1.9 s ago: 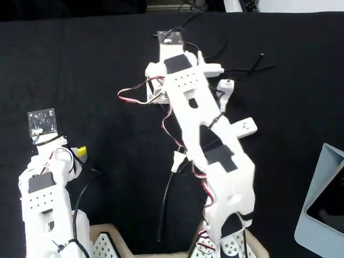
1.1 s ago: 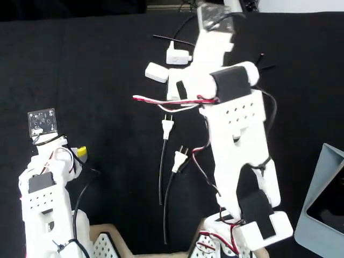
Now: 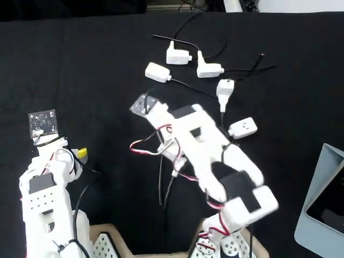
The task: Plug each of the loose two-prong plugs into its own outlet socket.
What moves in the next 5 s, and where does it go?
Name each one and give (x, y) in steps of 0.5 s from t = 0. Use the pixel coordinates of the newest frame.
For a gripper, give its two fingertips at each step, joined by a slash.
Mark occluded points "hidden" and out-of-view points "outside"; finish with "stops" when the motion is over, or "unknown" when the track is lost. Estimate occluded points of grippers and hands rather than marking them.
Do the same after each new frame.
right gripper: (163, 135)/(175, 128) (152, 130)/(158, 125) (151, 118)/(157, 113) (150, 115)/(156, 110) (151, 118)/(157, 112) (162, 124)/(167, 118) (165, 136)/(170, 130) (164, 134)/(170, 128) (164, 132)/(169, 126) (167, 129)/(172, 123) (171, 132)/(177, 126)

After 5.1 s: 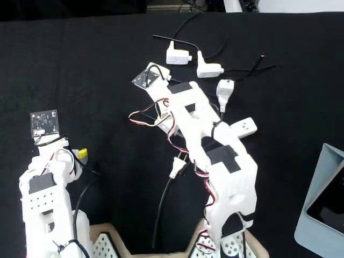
white two-prong plug with black cord: hidden hidden hidden hidden hidden hidden (174, 127) (164, 123) (147, 116) (137, 128) (141, 131)
left gripper: (61, 153)/(87, 150) (61, 153)/(87, 150) (61, 153)/(87, 150) (61, 153)/(87, 150) (61, 153)/(87, 150) (61, 153)/(87, 150) (61, 153)/(87, 150) (63, 140)/(91, 136) (66, 118)/(98, 113) (92, 110)/(124, 107) (108, 111)/(138, 114)
right gripper: (173, 133)/(178, 127) (177, 144)/(182, 138) (178, 149)/(183, 144) (178, 150)/(184, 145) (177, 147)/(182, 142) (176, 145)/(182, 140) (173, 134)/(179, 129) (161, 125)/(168, 121) (145, 119)/(151, 116) (135, 131)/(141, 126) (138, 134)/(145, 129)

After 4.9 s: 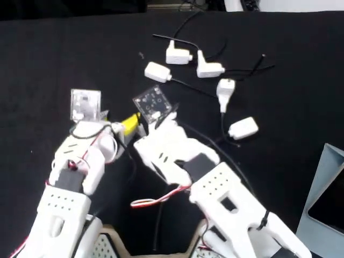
white two-prong plug with black cord: (141, 130) (142, 132) (185, 110) (210, 97) (214, 95) (214, 95) (214, 95) (214, 95) (216, 95) (234, 94) (235, 94)
left gripper: (107, 111)/(139, 113) (109, 111)/(135, 116) (97, 98)/(124, 100) (120, 79)/(145, 82) (133, 70)/(157, 73) (121, 66)/(145, 68) (117, 59)/(140, 60) (119, 64)/(135, 65) (124, 91)/(137, 94) (150, 109)/(162, 113) (172, 143)/(185, 150)
right gripper: (138, 133)/(145, 129) (139, 135)/(145, 131) (181, 112)/(188, 111) (205, 98)/(213, 99) (209, 95)/(217, 97) (209, 95)/(217, 97) (209, 95)/(217, 97) (209, 95)/(217, 97) (210, 95)/(218, 97) (228, 91)/(236, 96) (228, 91)/(236, 96)

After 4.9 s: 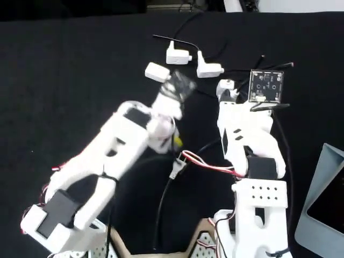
white two-prong plug with black cord: (177, 167) (177, 167) hidden hidden (156, 168) hidden hidden (158, 167) stops
white outlet socket with black cord: hidden hidden hidden hidden hidden hidden hidden (218, 126) (175, 127) (140, 125) (125, 123)
left gripper: (168, 138)/(181, 145) (187, 161)/(200, 173) (188, 160)/(197, 170) (175, 159)/(181, 164) (178, 155)/(189, 165) (187, 160)/(198, 169) (185, 161)/(190, 165) (163, 153)/(168, 156) (123, 154)/(128, 156) (91, 153)/(101, 157) (91, 145)/(107, 152)

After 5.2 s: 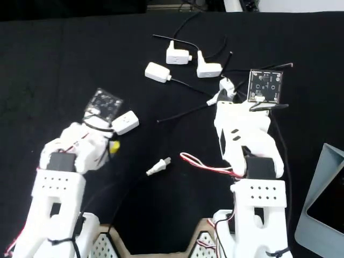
white two-prong plug with black cord: (231, 94) (231, 94) (231, 94) (231, 94) (231, 94) (226, 94) (223, 94) (223, 94) (210, 100) (178, 116) (144, 124)
white outlet socket with black cord: (125, 123) (125, 123) (125, 123) hidden (121, 143) (113, 146) (108, 145) (119, 145) (130, 142) (129, 140) (128, 140)
left gripper: (101, 139)/(119, 146) (119, 130)/(137, 139) (123, 119)/(139, 127) (120, 121)/(132, 128) (118, 140)/(132, 145) (106, 136)/(122, 140) (103, 136)/(118, 141) (116, 137)/(131, 143) (112, 137)/(130, 142) (73, 142)/(98, 141) (61, 151)/(87, 149)
right gripper: (225, 91)/(233, 97) (225, 91)/(233, 97) (225, 91)/(233, 97) (225, 91)/(233, 97) (225, 91)/(233, 97) (220, 91)/(228, 96) (217, 91)/(225, 96) (217, 91)/(225, 96) (204, 99)/(212, 102) (173, 118)/(181, 116) (140, 127)/(147, 124)

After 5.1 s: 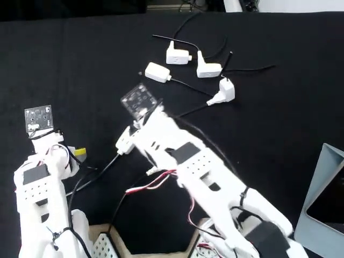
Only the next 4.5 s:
white two-prong plug with black cord: (137, 125) hidden hidden hidden hidden hidden hidden hidden hidden (127, 129)
left gripper: (60, 153)/(85, 150) (61, 154)/(87, 152) (61, 154)/(87, 152) (61, 154)/(87, 152) (61, 154)/(87, 152) (61, 154)/(87, 152) (63, 154)/(88, 152) (64, 154)/(89, 152) (64, 154)/(90, 152) (70, 129)/(98, 127)
right gripper: (133, 129)/(140, 125) (128, 135)/(136, 131) (126, 134)/(133, 130) (124, 136)/(131, 131) (125, 136)/(132, 131) (126, 135)/(133, 131) (128, 133)/(136, 129) (129, 131)/(136, 127) (128, 130)/(135, 126) (123, 135)/(131, 130)

